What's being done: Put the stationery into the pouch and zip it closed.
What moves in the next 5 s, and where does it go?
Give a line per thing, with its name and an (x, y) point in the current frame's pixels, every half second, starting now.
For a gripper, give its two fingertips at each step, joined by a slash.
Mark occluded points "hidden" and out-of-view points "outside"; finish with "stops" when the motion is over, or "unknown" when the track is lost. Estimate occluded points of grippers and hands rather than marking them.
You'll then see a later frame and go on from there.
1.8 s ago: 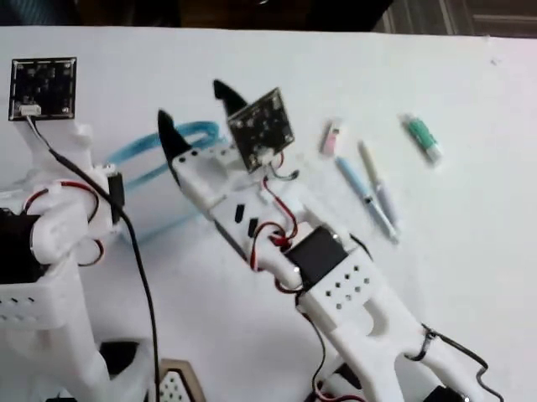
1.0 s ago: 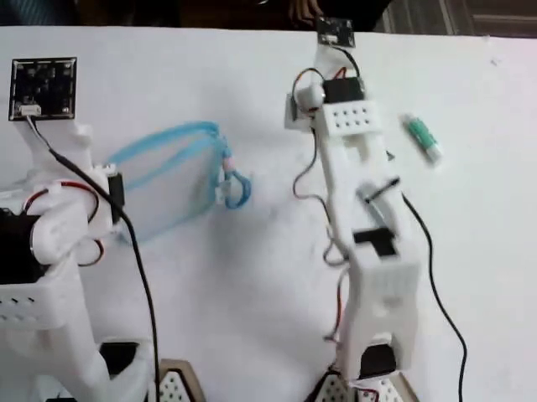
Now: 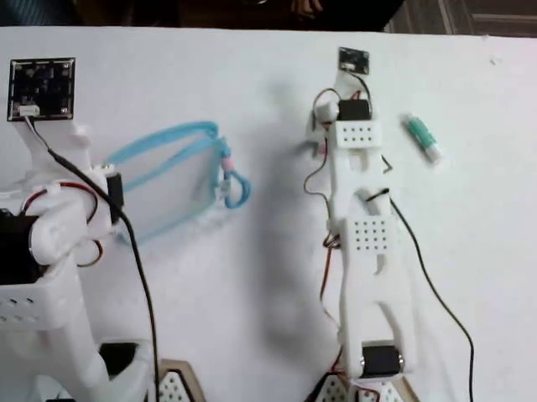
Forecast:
pink and white eraser: (326, 138) (312, 148) (300, 219) (279, 253) (279, 255) (284, 254) hidden (193, 102) (174, 134) hidden hidden
right gripper: (321, 133)/(334, 135) (307, 139)/(321, 138) (292, 209)/(305, 207) (270, 246)/(284, 242) (271, 246)/(284, 242) (276, 234)/(289, 231) (274, 191)/(289, 184) (189, 69)/(210, 64) (160, 113)/(185, 106) (164, 102)/(211, 88) (237, 118)/(288, 104)

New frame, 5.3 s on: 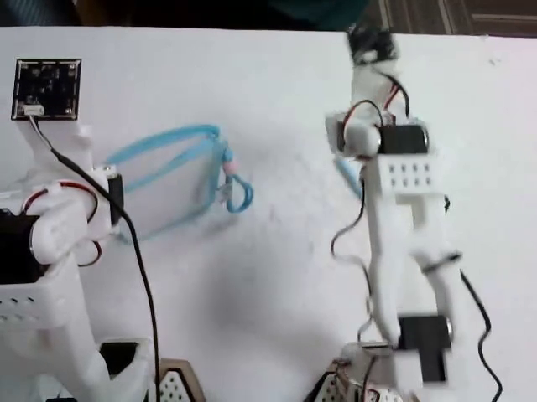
blue and white pen: (367, 199) (367, 199) (361, 198) (353, 194) (298, 199) (221, 118) (190, 81) (187, 100) hidden hidden hidden
right gripper: (343, 151)/(381, 144) (331, 175)/(357, 160) (333, 168)/(346, 161) (333, 153)/(344, 148) (281, 151)/(295, 146) (221, 66)/(241, 67) (196, 30)/(216, 32) (182, 64)/(217, 58) (244, 90)/(298, 79) (353, 124)/(391, 116) (358, 155)/(383, 147)

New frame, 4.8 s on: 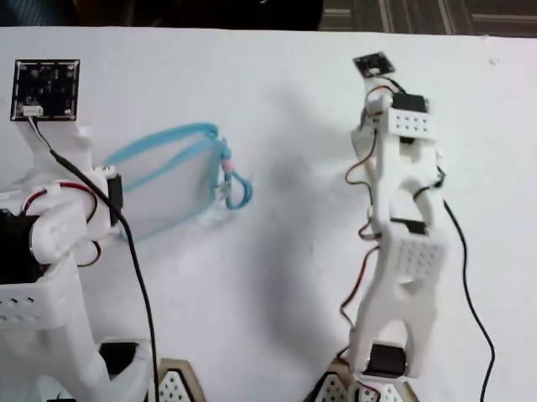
cream and lavender pen: hidden hidden (376, 180) (356, 198) (300, 197) (219, 94) (175, 78) hidden hidden hidden hidden
right gripper: (357, 155)/(387, 146) (360, 154)/(376, 149) (360, 143)/(369, 140) (341, 154)/(351, 151) (292, 153)/(306, 149) (229, 42)/(253, 39) (175, 25)/(195, 24) (158, 91)/(206, 75) (254, 110)/(293, 95) (349, 128)/(381, 115) (398, 142)/(422, 131)

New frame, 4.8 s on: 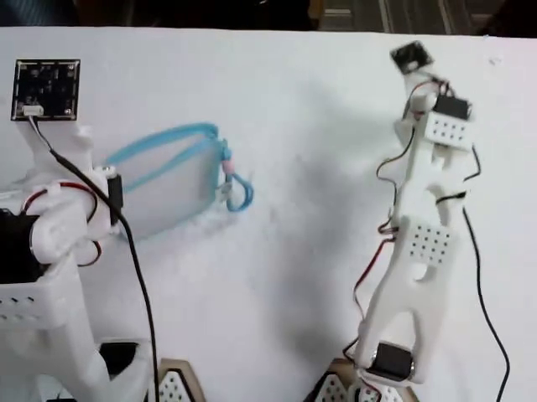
green glue stick: hidden hidden hidden hidden (240, 114) (183, 79) (170, 113) (158, 146) hidden hidden hidden
right gripper: (407, 139)/(433, 127) (385, 145)/(406, 136) (363, 152)/(379, 144) (304, 147)/(321, 138) (231, 129)/(254, 122) (162, 91)/(194, 91) (152, 121)/(181, 112) (143, 152)/(169, 135) (143, 152)/(191, 116) (273, 129)/(329, 115) (250, 182)/(297, 158)

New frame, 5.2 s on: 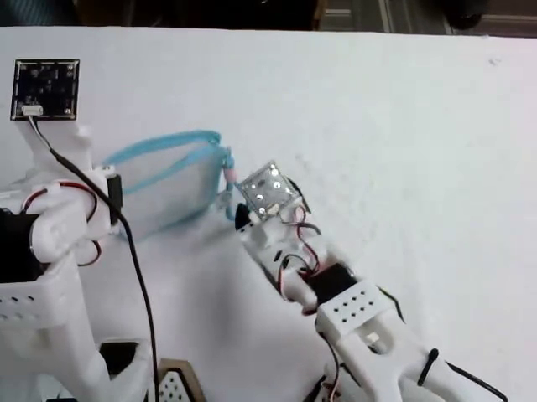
translucent pouch with blue zipper: (165, 183) (165, 183) (165, 183) (165, 183) (165, 183) (165, 182) (166, 182) (167, 183) (179, 151) (175, 153) (183, 180)
left gripper: (100, 172)/(106, 172) (100, 172)/(106, 172) (100, 172)/(106, 172) (100, 172)/(106, 172) (100, 172)/(106, 172) (100, 172)/(106, 172) (100, 172)/(106, 172) (102, 172)/(108, 172) (99, 150)/(106, 150) (86, 123)/(108, 118) (65, 120)/(119, 110)
right gripper: (241, 203)/(284, 176) (234, 193)/(269, 169) (228, 170)/(246, 157) (227, 168)/(279, 131) (234, 188)/(288, 151) (227, 153)/(266, 123) (254, 130)/(262, 125) (323, 100)/(333, 96) (312, 49)/(327, 45) (268, 58)/(283, 53) (229, 83)/(242, 77)

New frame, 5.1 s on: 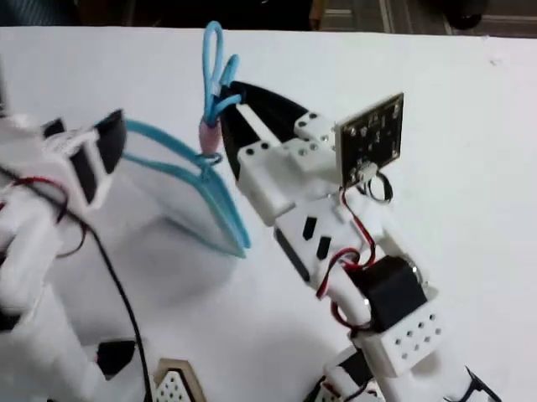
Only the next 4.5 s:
green glue stick: hidden hidden hidden hidden hidden (228, 232) (226, 232) (227, 222) (232, 221) (237, 223)
translucent pouch with blue zipper: (185, 186) (190, 173) (189, 172) (210, 207) (225, 212) (222, 205) (221, 205) (228, 198) (240, 201) (248, 202)
left gripper: (61, 119)/(122, 109) (66, 173)/(137, 175) (92, 184)/(149, 181) (108, 152)/(156, 146) (108, 132)/(154, 124) (50, 157)/(112, 137) (83, 174)/(143, 171) (119, 181)/(178, 192) (142, 181)/(197, 201) (163, 181)/(215, 207)
right gripper: (221, 88)/(234, 82) (225, 44)/(238, 39) (231, 45)/(245, 39) (199, 82)/(212, 74) (206, 63)/(219, 56) (204, 59)/(217, 54) (215, 74)/(229, 68) (238, 82)/(252, 76) (269, 105)/(283, 99) (301, 126)/(314, 120)

